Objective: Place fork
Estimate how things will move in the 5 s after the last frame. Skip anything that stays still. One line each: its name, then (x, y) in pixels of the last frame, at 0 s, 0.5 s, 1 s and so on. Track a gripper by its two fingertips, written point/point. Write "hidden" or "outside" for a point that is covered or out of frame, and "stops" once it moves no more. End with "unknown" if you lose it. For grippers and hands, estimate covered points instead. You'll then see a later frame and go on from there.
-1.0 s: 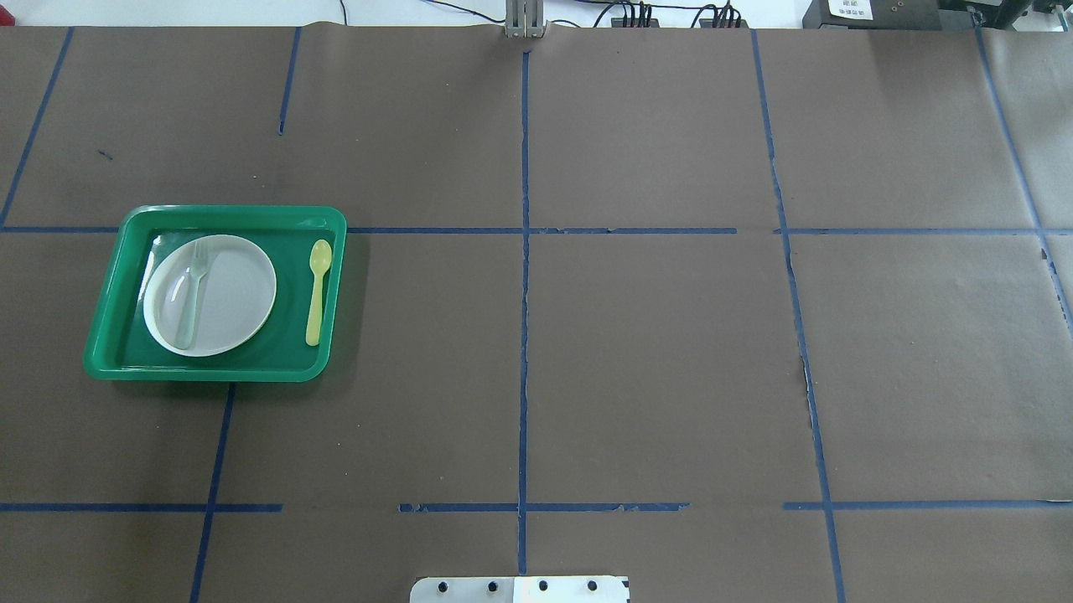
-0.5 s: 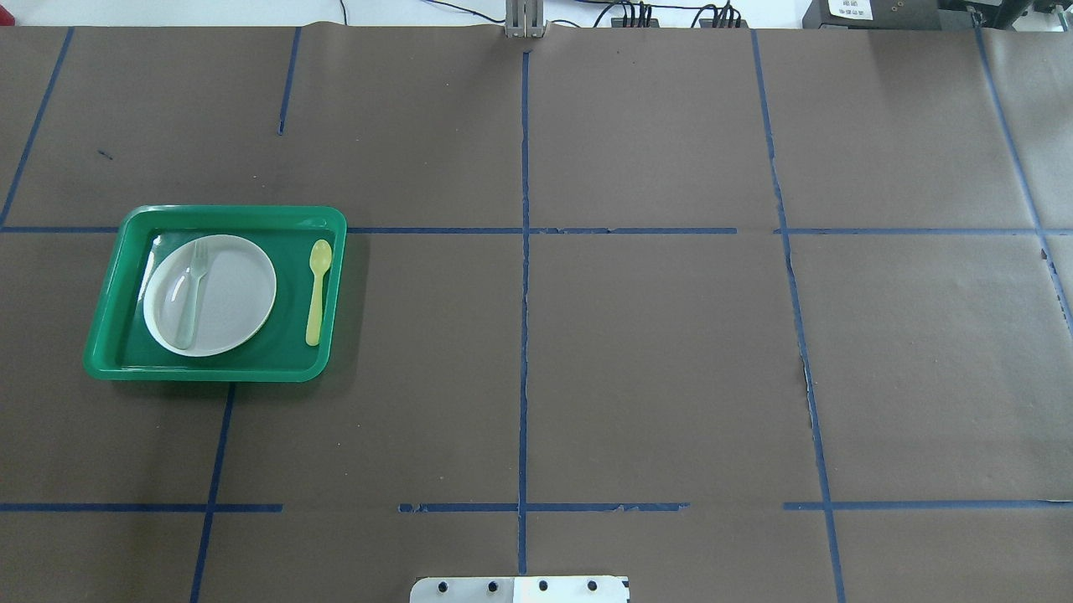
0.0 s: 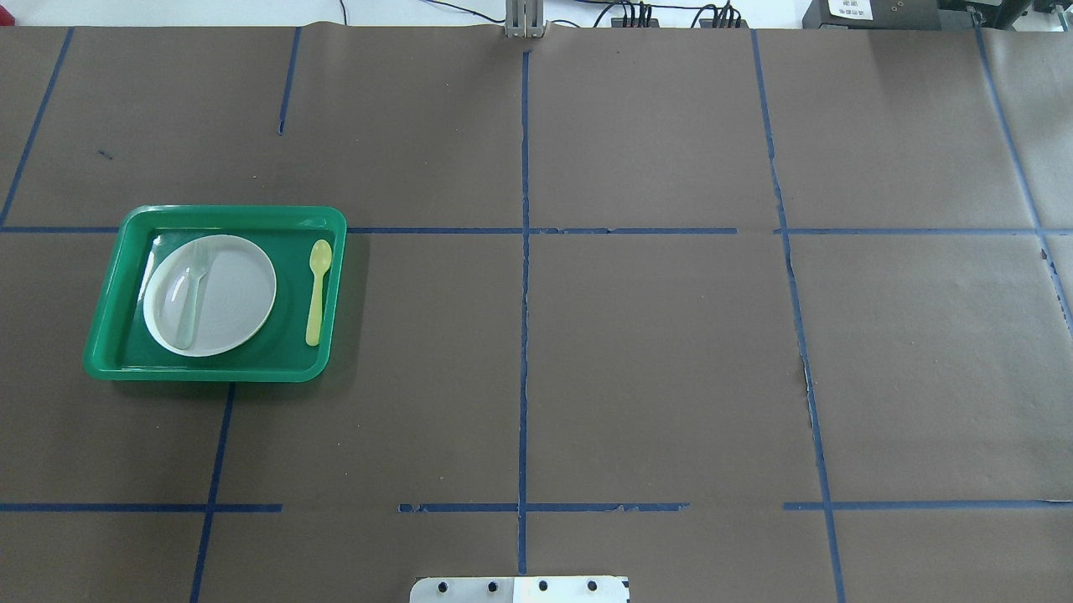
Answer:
robot's left gripper: outside outside/(5, 228) (90, 254)/(156, 254) (156, 287)/(219, 286) (166, 293)/(220, 293) (173, 299)/(217, 299) (178, 303)/(210, 302) (179, 307)/(208, 306) (184, 311)/(206, 310) stops

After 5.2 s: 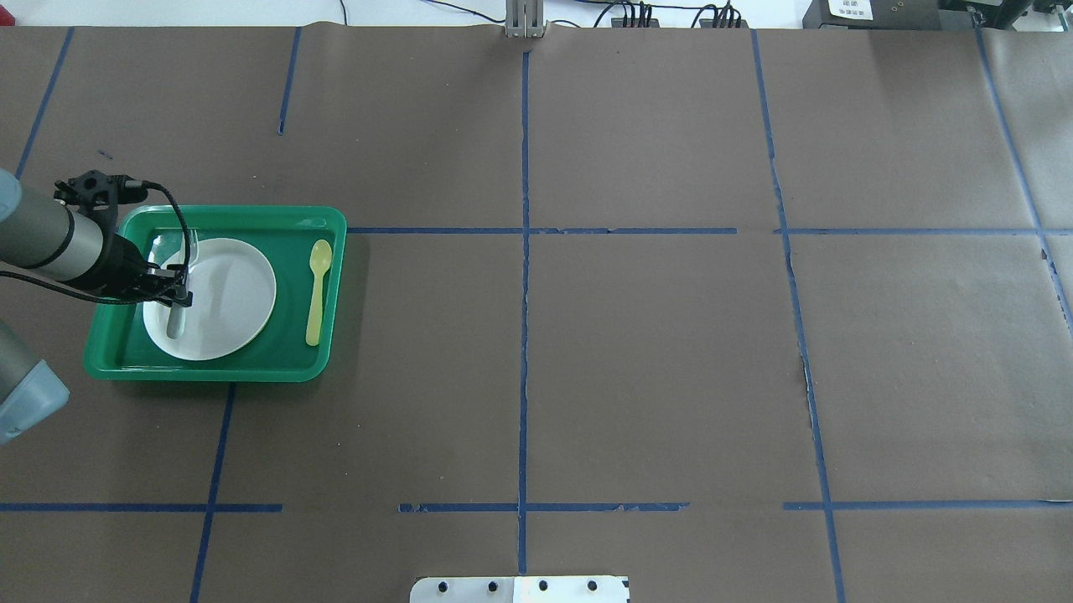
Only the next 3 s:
pale green plastic fork: (181, 283) (127, 281) (115, 283) (127, 289) (137, 293) stops
robot's left gripper: (174, 300)/(187, 300) (101, 297)/(114, 297) (104, 300)/(118, 299) (97, 300)/(126, 300) (35, 292)/(98, 291) outside outside

